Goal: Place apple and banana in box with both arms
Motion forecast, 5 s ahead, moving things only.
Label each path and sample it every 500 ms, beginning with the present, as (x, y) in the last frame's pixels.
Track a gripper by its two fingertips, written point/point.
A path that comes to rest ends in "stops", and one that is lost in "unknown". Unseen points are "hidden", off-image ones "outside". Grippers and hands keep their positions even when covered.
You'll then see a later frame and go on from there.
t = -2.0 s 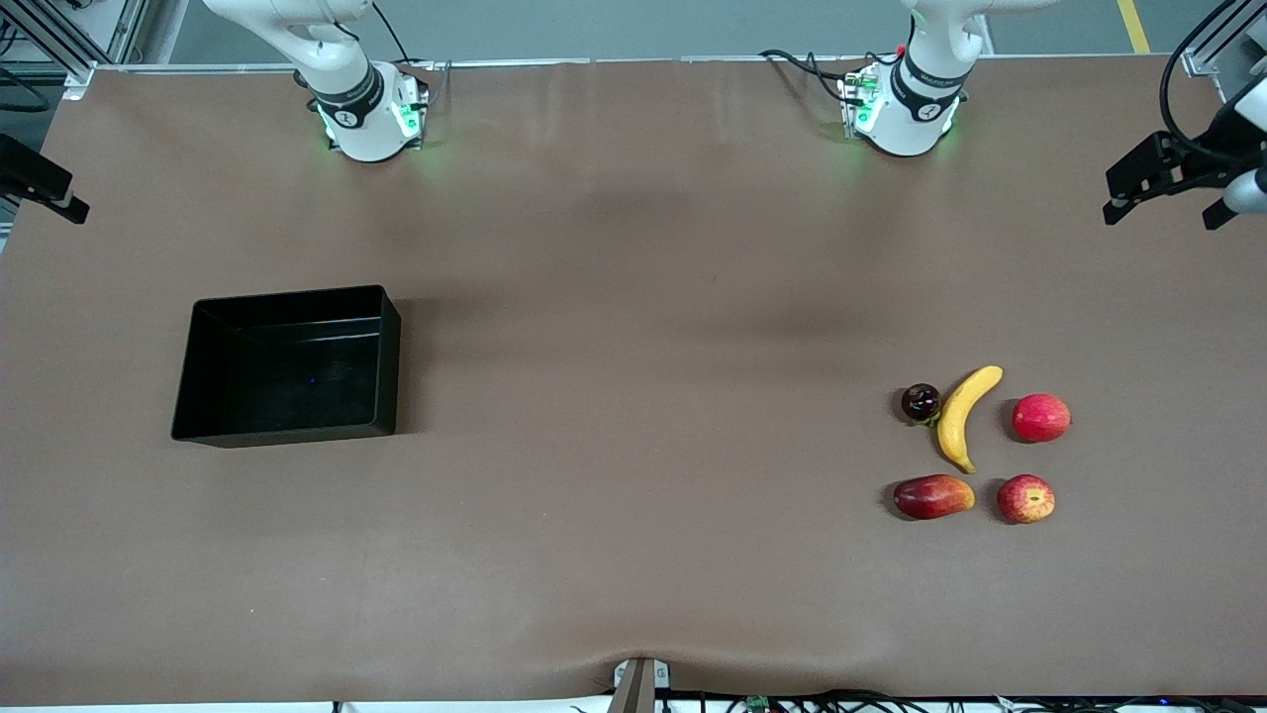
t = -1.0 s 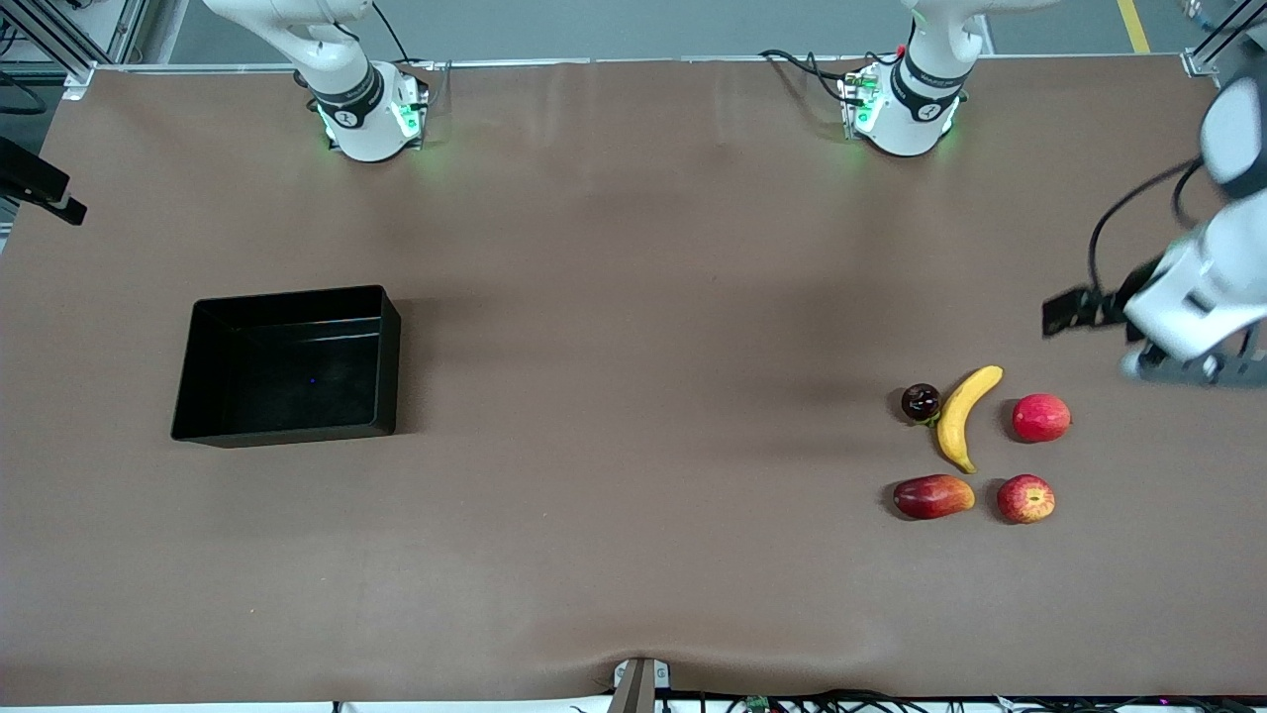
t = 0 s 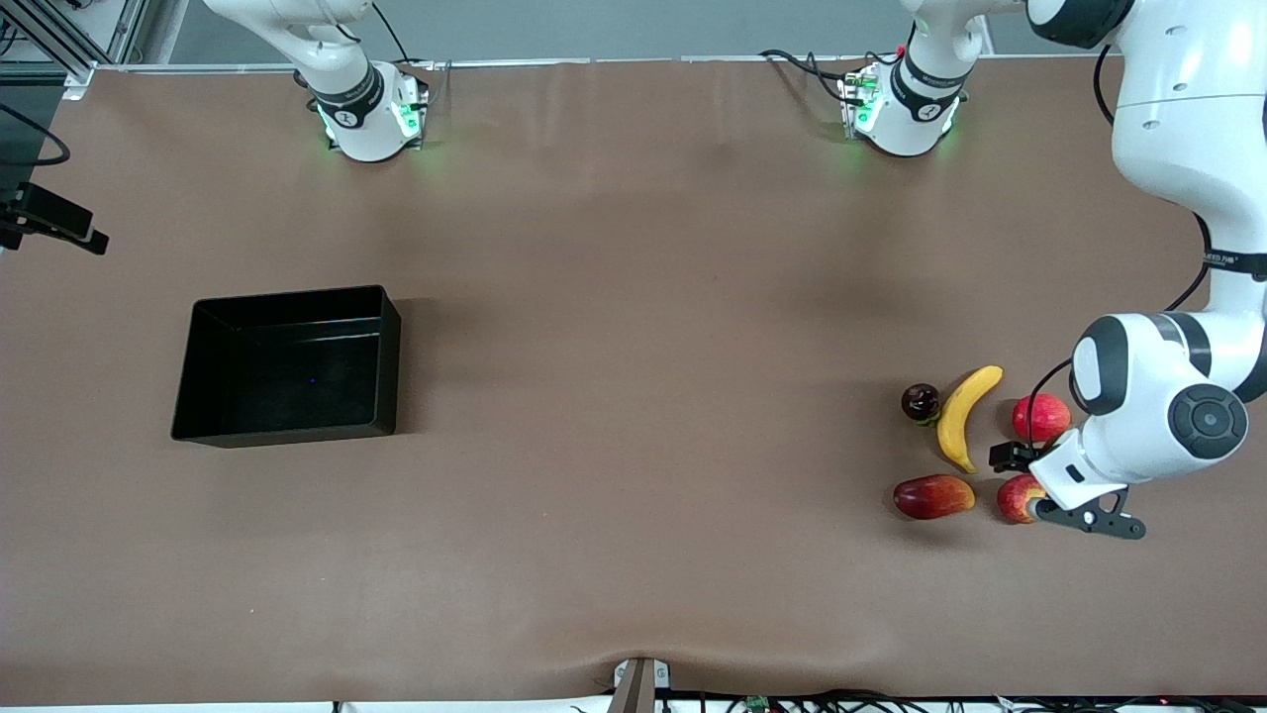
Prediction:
black box: (287, 366) (287, 366) (287, 366) (287, 366) (287, 366) (292, 365) (298, 364) (341, 356) (468, 346) (603, 339) (678, 339)
red-yellow apple: (1026, 499) (1026, 499) (1026, 499) (1026, 499) (1026, 499) (1024, 473) (1008, 442) (980, 420) (982, 413) (946, 415) (915, 418)
robot's left gripper: (999, 467)/(1060, 480) (1000, 484)/(1061, 503) (1005, 484)/(1064, 506) (1007, 483)/(1064, 507) (1008, 486)/(1050, 505) (1007, 488)/(1050, 506) (977, 428)/(1024, 436) (950, 417)/(994, 410) (954, 405)/(1001, 401) (923, 404)/(974, 405) (898, 408)/(948, 407)
robot's right gripper: (26, 240)/(105, 245) (70, 300)/(139, 308) (112, 353)/(175, 358) (148, 386)/(202, 386) (161, 386)/(213, 382) (186, 370)/(213, 367) (198, 369)/(201, 368) (235, 361)/(238, 361) (367, 345)/(370, 344) (521, 325)/(524, 325) (585, 326)/(588, 326)

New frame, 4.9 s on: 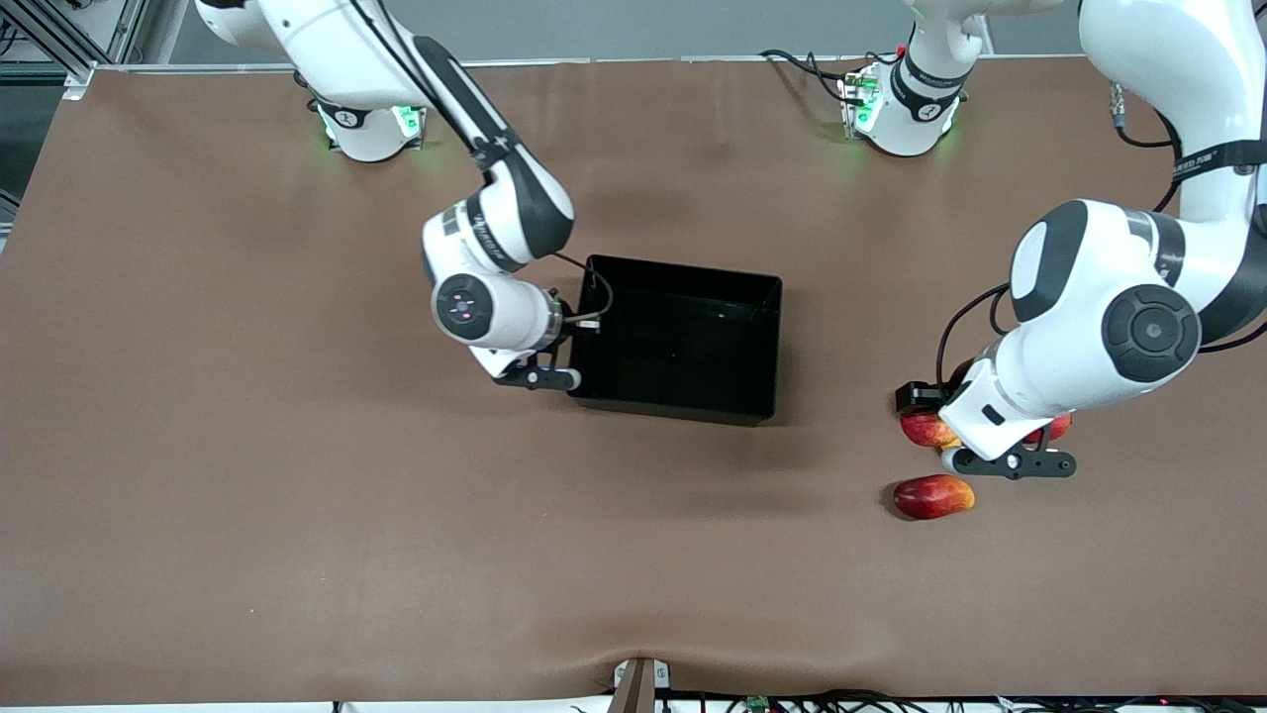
red-yellow apple: (930, 422) (868, 406) (792, 364) hidden hidden (736, 332) (730, 325) (724, 319) stops
robot's left gripper: (905, 410)/(956, 411) (843, 396)/(891, 392) (769, 354)/(814, 350) (711, 324)/(754, 320) (709, 336)/(748, 332) (710, 333)/(748, 330) (704, 327)/(742, 322) (701, 321)/(739, 316) (696, 315)/(742, 309) (703, 335)/(756, 322) (792, 381)/(854, 368)
robot's right gripper: (579, 325)/(583, 325) (574, 336)/(599, 338) (432, 360)/(492, 366) (237, 375)/(304, 376) (61, 264)/(142, 261) (41, 204)/(127, 203) (35, 209)/(122, 209) (29, 210)/(117, 211) (27, 217)/(116, 216) stops

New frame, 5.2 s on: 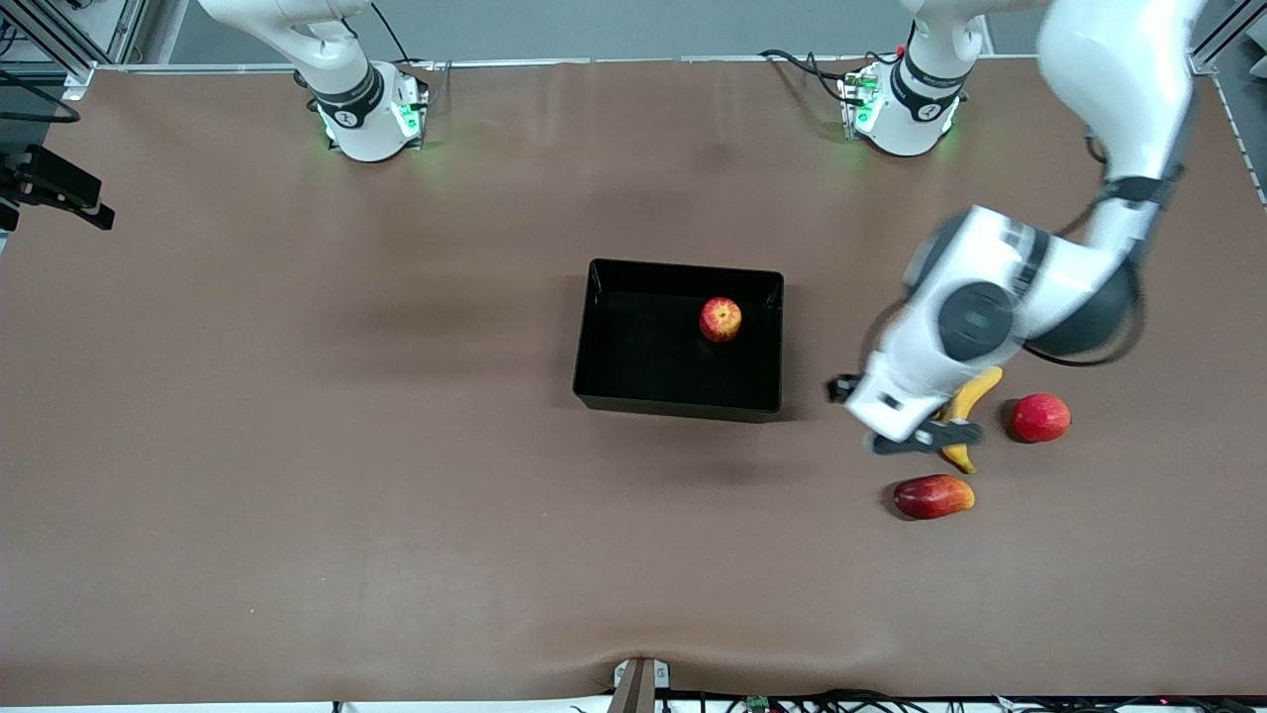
yellow banana: (962, 416) (962, 416) (962, 416) (962, 416) (970, 424) (978, 432) (940, 412) (824, 397) (717, 371) (667, 360) (649, 351)
robot's left gripper: (846, 397)/(908, 389) (932, 390)/(992, 402) (967, 391)/(1018, 422) (950, 384)/(993, 417) (960, 395)/(978, 409) (974, 403)/(992, 417) (932, 378)/(953, 390) (799, 363)/(822, 371) (695, 339)/(717, 345) (647, 330)/(667, 336) (639, 336)/(658, 342)

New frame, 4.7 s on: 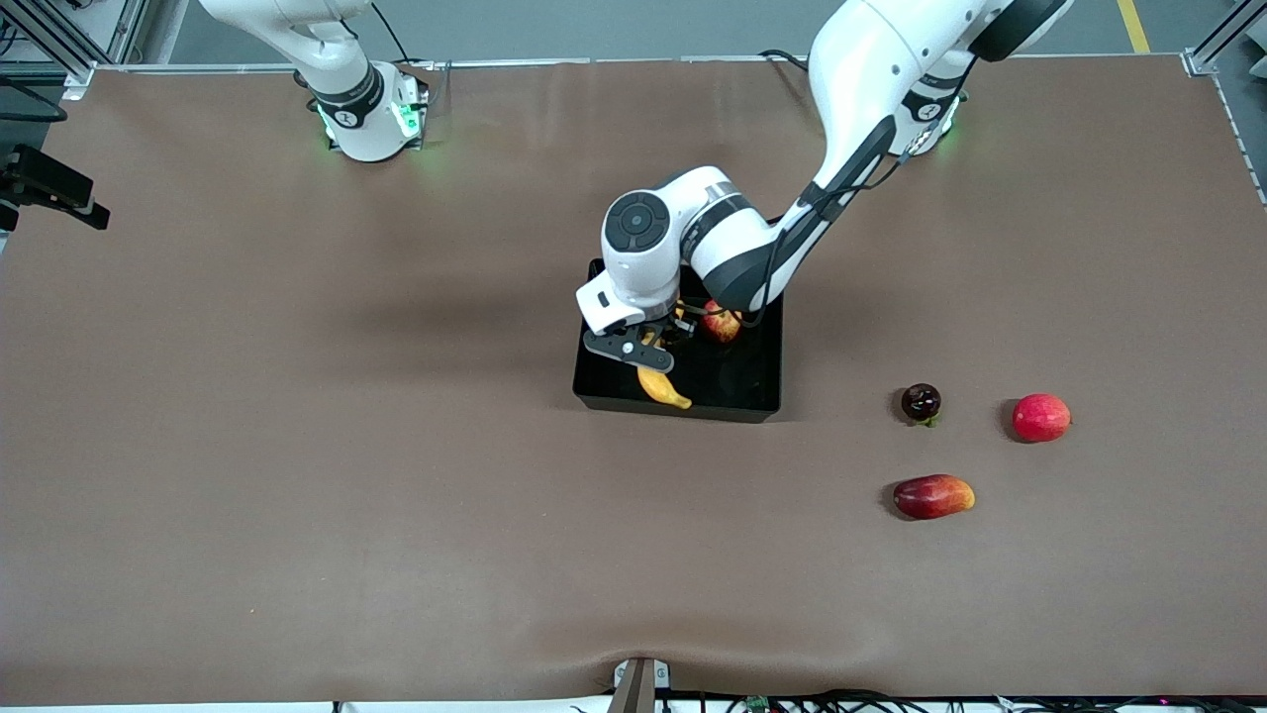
robot's left gripper: (642, 336)/(661, 342) (629, 330)/(648, 335) (621, 323)/(640, 328) (629, 324)/(646, 330) (615, 330)/(658, 342) (706, 376)/(773, 379) (861, 332)/(942, 325) (1025, 275)/(1115, 268) (1048, 233)/(1141, 223) (1057, 210)/(1148, 209) (1063, 210)/(1149, 210)

